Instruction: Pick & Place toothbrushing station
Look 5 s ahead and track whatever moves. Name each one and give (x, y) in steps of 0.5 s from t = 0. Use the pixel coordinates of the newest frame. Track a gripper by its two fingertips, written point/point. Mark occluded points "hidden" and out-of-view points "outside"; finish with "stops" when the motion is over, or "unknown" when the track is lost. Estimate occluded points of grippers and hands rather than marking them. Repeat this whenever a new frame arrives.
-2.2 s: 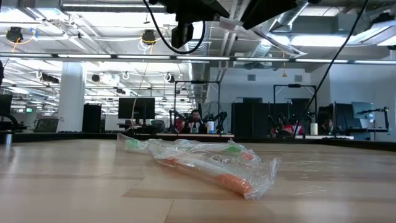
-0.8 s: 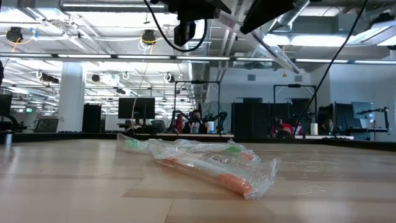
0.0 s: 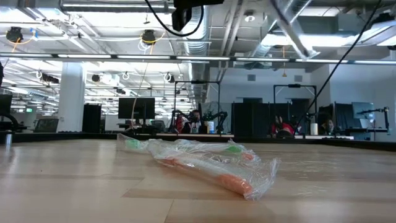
wrapped black and white toothbrush: (282, 19) (327, 10) hidden hidden hidden hidden hidden hidden hidden hidden hidden

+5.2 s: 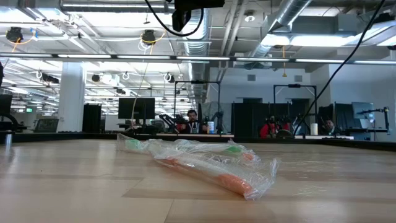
robot's left gripper: (224, 3)/(225, 1) (224, 3)/(225, 1) (224, 4)/(225, 1) (210, 19)/(210, 17) (175, 62)/(175, 61) (136, 100)/(136, 100) (124, 125)/(119, 124) (124, 133)/(117, 133) (123, 141)/(116, 142) (130, 149)/(123, 153) (132, 148)/(127, 151)

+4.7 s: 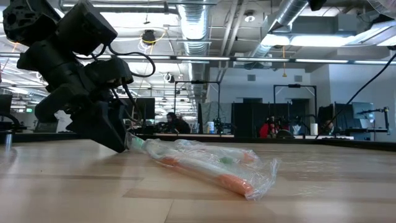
wrapped green toothbrush: (182, 151) (183, 151) (186, 147) (191, 122) (182, 85) (196, 46) (224, 32) (245, 23) (252, 20) stops
robot's left gripper: (132, 149)/(125, 152) (131, 149)/(129, 150) (133, 144)/(133, 144) (156, 91)/(156, 91) (184, 34)/(184, 34) outside outside outside outside stops

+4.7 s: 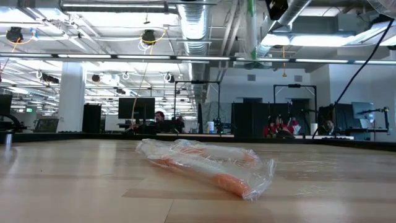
wrapped green toothbrush: (251, 17) (250, 17) (238, 14) (238, 15) (245, 15) (267, 7) hidden hidden hidden hidden hidden

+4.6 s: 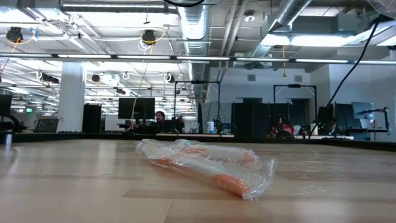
robot's left gripper: outside outside outside outside outside outside outside outside outside outside (217, 34)/(218, 32)

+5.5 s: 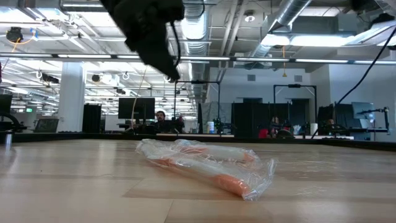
wrapped orange toothbrush: (207, 152) (207, 152) (207, 152) (207, 152) (207, 152) (207, 152) (206, 151) (210, 141) (210, 93) (219, 49) (248, 26)
robot's left gripper: (179, 79)/(179, 79) (149, 114)/(149, 113) (141, 129)/(141, 129) (131, 142)/(131, 143) (137, 141)/(137, 142) (141, 148)/(141, 149) (147, 147)/(147, 149) (159, 131)/(159, 131) (207, 41)/(207, 41) outside outside

